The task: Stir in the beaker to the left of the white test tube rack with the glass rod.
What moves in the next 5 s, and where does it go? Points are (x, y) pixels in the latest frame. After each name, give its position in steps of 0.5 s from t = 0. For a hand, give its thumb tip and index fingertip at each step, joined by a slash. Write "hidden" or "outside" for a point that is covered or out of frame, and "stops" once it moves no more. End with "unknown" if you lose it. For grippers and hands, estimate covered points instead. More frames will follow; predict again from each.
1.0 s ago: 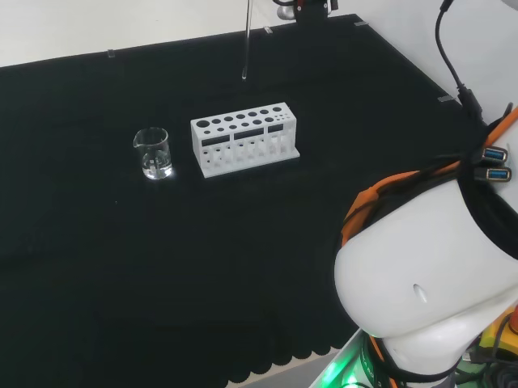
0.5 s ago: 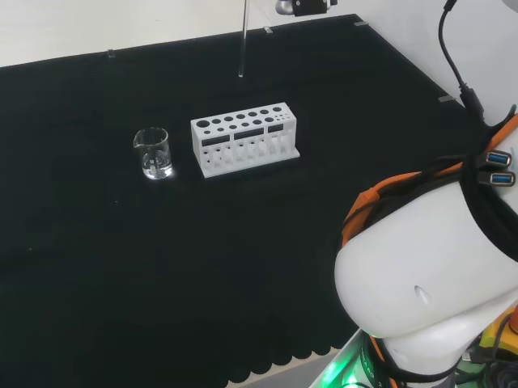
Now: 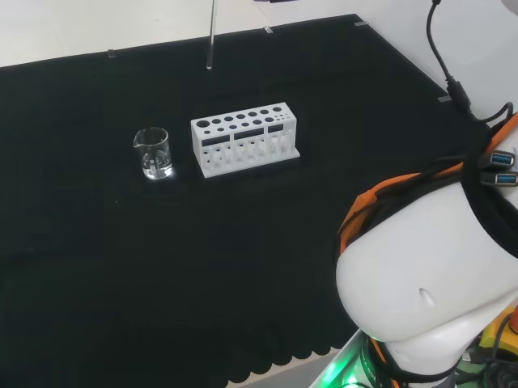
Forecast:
clear glass stirring rod: (214, 13) (186, 24) (166, 37) (153, 51) (152, 62) (151, 72) (149, 84) (145, 94) (145, 104) (146, 113) (155, 103)
black and white robot hand: outside outside outside (158, 5)/(148, 6) (157, 16)/(147, 17) (156, 27)/(146, 29) (154, 39)/(144, 41) (150, 51)/(140, 53) (149, 62)/(139, 64) (150, 71)/(140, 74) (159, 61)/(149, 65)

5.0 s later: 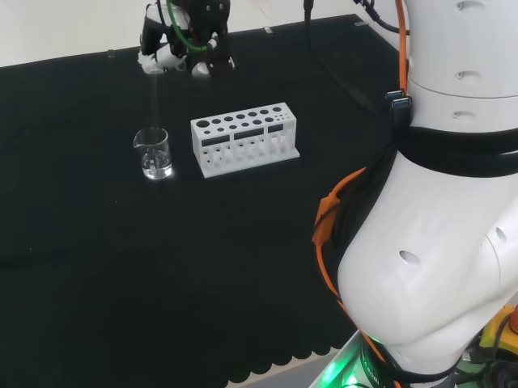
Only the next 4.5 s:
clear glass stirring rod: (155, 103) (163, 111) (147, 116) (142, 100) (158, 99) (151, 99) (145, 100) (141, 100) (144, 98) (146, 97)
black and white robot hand: (159, 61)/(149, 65) (168, 69)/(158, 72) (151, 74)/(142, 78) (144, 55)/(134, 61) (161, 53)/(151, 58) (155, 54)/(145, 59) (148, 55)/(138, 61) (144, 55)/(134, 61) (148, 53)/(138, 58) (151, 51)/(141, 56)

